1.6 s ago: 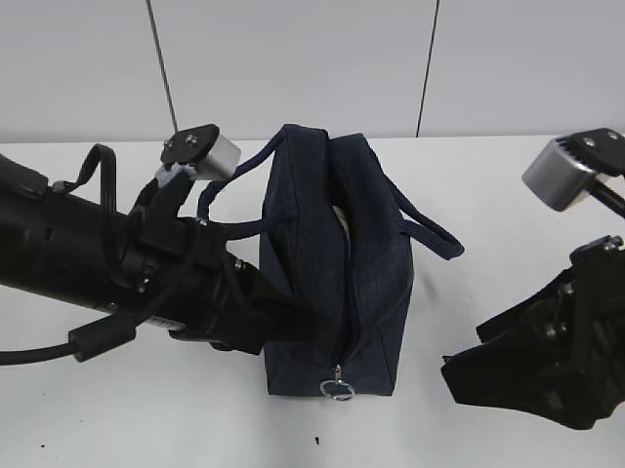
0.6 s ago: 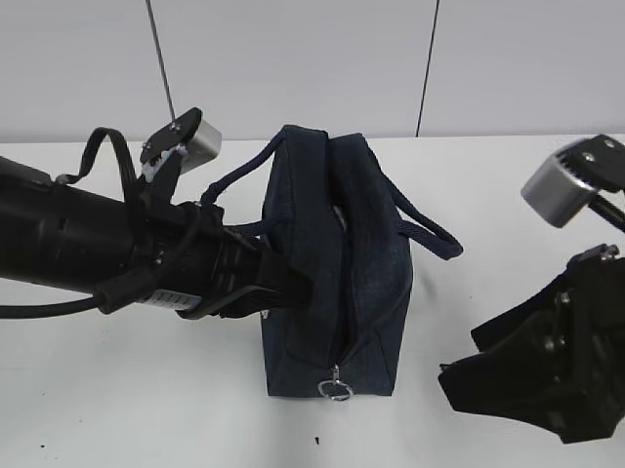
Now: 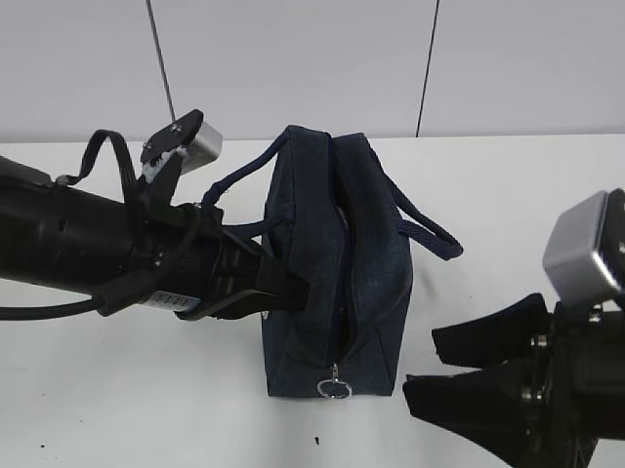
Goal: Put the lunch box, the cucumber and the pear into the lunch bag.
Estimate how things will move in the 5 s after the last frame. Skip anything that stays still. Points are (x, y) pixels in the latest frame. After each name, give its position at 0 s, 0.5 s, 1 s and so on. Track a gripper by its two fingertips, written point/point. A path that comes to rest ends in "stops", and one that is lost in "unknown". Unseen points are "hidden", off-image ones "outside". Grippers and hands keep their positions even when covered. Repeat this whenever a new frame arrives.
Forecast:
robot's right gripper: (406, 398)/(429, 350) (389, 394)/(417, 361) (377, 429)/(399, 389) outside/(387, 432) (354, 453)/(368, 410) (341, 442)/(356, 404) (329, 427)/(341, 398) (325, 422)/(333, 403) (327, 431)/(328, 427) (320, 430)/(324, 420) (313, 411)/(317, 402)

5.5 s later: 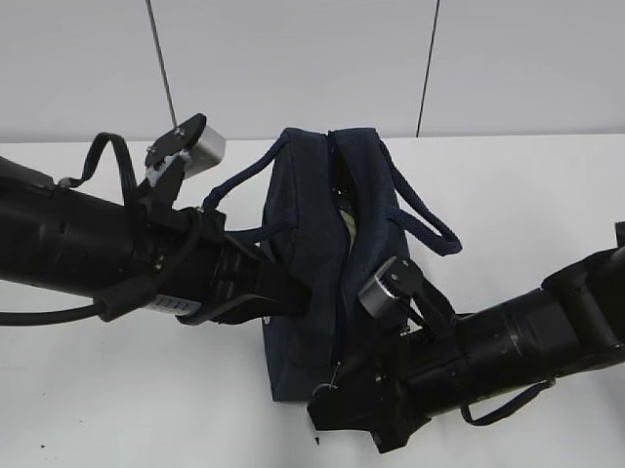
dark blue lunch bag: (336, 265) (335, 263) (332, 262) (331, 261) (327, 260) (323, 259) (319, 258) (319, 261) (320, 266) (321, 274) (323, 277)
robot's left gripper: (313, 302)/(313, 302) (312, 301)/(314, 302) (296, 310)/(326, 316) (300, 349)/(331, 360) (292, 342)/(323, 353) (293, 330)/(309, 334) (297, 330)/(300, 331) (293, 335)/(294, 336) (293, 343)/(294, 344) (291, 357)/(293, 358) (292, 360)/(294, 361)
robot's right gripper: (312, 420)/(312, 419) (319, 423)/(319, 423) (327, 393)/(327, 393) (334, 366)/(334, 366) (319, 299)/(319, 298) (308, 257)/(309, 256) (299, 223)/(300, 222) (319, 158)/(320, 158) (316, 148)/(316, 148) (321, 120)/(322, 119) (332, 114)/(332, 114)

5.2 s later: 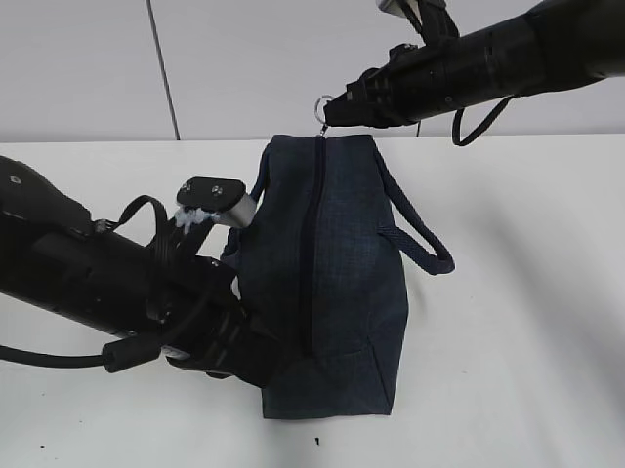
dark blue lunch bag: (323, 278) (328, 281) (329, 282) (329, 282) (329, 282) (327, 281) (320, 281) (320, 281) (326, 276) (322, 268) (307, 266)
robot's left gripper: (293, 361)/(295, 362) (285, 321)/(319, 335) (249, 211)/(287, 212) (238, 120)/(275, 104) (251, 149)/(282, 134) (263, 180)/(286, 170) (276, 184)/(277, 183) (278, 183)/(279, 183) (290, 173)/(291, 173) (297, 167)/(297, 166) (299, 140)/(300, 139)
robot's right gripper: (328, 119)/(328, 119) (324, 122)/(324, 122) (323, 123)/(323, 123) (321, 124)/(321, 124) (320, 125)/(320, 125) (319, 126)/(320, 126) (319, 126)/(319, 126) (328, 121)/(328, 121) (338, 130)/(338, 130) (347, 160)/(347, 160) (347, 180)/(347, 180)

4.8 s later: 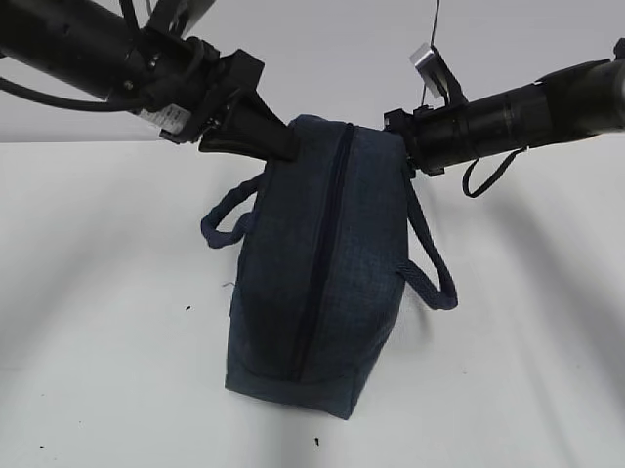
dark blue lunch bag: (320, 264) (300, 266) (301, 268) (287, 270) (271, 269) stops
robot's left gripper: (299, 149)/(300, 149) (299, 141)/(299, 141) (307, 148)/(308, 148) (297, 149)/(311, 142) (233, 112)/(254, 114) (103, 29)/(131, 35) outside outside stops
robot's right gripper: (347, 168)/(348, 168) (347, 182)/(347, 182) (346, 163)/(357, 168) (367, 138)/(385, 138) (420, 82)/(442, 77) (508, 32)/(539, 27) outside outside stops

